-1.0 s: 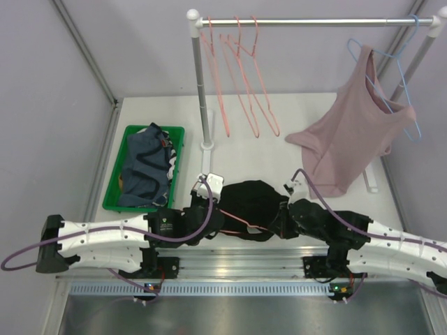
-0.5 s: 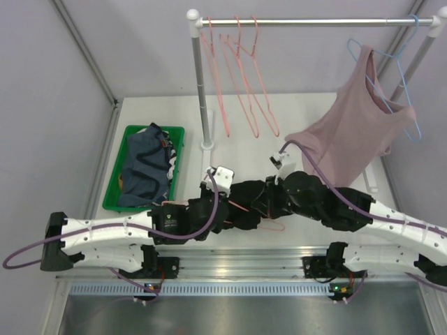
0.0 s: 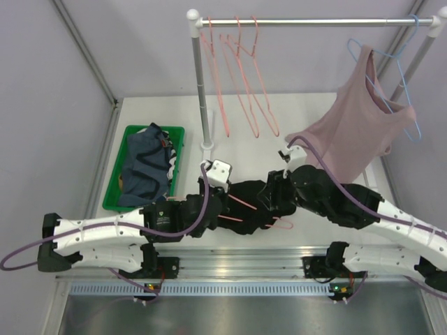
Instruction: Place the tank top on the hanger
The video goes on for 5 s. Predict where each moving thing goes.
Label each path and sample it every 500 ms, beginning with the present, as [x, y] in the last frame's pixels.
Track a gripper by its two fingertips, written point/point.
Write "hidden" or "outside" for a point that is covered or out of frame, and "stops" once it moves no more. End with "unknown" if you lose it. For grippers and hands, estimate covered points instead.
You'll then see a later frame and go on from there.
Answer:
black tank top: [246, 206] [244, 204] [244, 204] [244, 204] [245, 202] [254, 198] [274, 188] [303, 172] [307, 167] [302, 175] [317, 152]
pink wire hanger: [229, 210] [235, 205] [239, 202] [244, 198] [255, 191] [276, 180] [309, 160] [349, 128] [337, 117] [327, 126] [360, 90]
robot's left gripper: [228, 182]/[229, 182] [230, 176]/[231, 177] [233, 175]/[234, 175] [232, 170]/[244, 176] [234, 168]/[248, 176] [219, 144]/[233, 152] [220, 141]/[234, 150] [222, 141]/[236, 150] [228, 144]/[242, 154] [233, 152]/[246, 162] [235, 154]/[248, 165]
robot's right gripper: [259, 195]/[270, 191] [247, 204]/[256, 194] [241, 202]/[243, 200] [247, 201]/[247, 201] [256, 195]/[257, 195] [278, 183]/[278, 183] [317, 174]/[318, 174] [359, 144]/[359, 143] [332, 124]/[333, 123] [324, 132]/[325, 132] [357, 92]/[357, 92]

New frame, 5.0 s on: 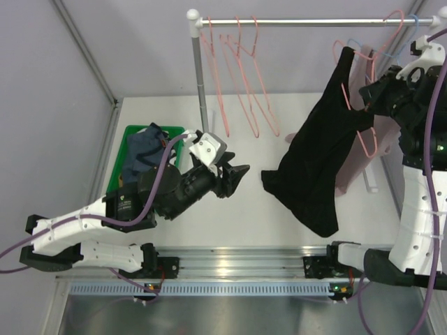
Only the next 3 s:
black tank top: [318, 150] [321, 133] [321, 144] [323, 144] [324, 142] stops
pink wire hanger: [362, 88] [365, 67] [360, 83] [364, 84] [366, 83] stops
robot's left gripper: [235, 155]/[249, 166] [232, 158]/[245, 170] [231, 159]/[245, 171] [230, 160]/[244, 172] [229, 161]/[242, 173] [226, 168]/[240, 178] [209, 180]/[223, 186]
robot's right gripper: [361, 89]/[361, 89] [365, 69]/[366, 69] [355, 86]/[356, 87] [355, 84]/[365, 87] [362, 87]/[382, 91] [339, 132]/[358, 133] [321, 172]/[338, 174]

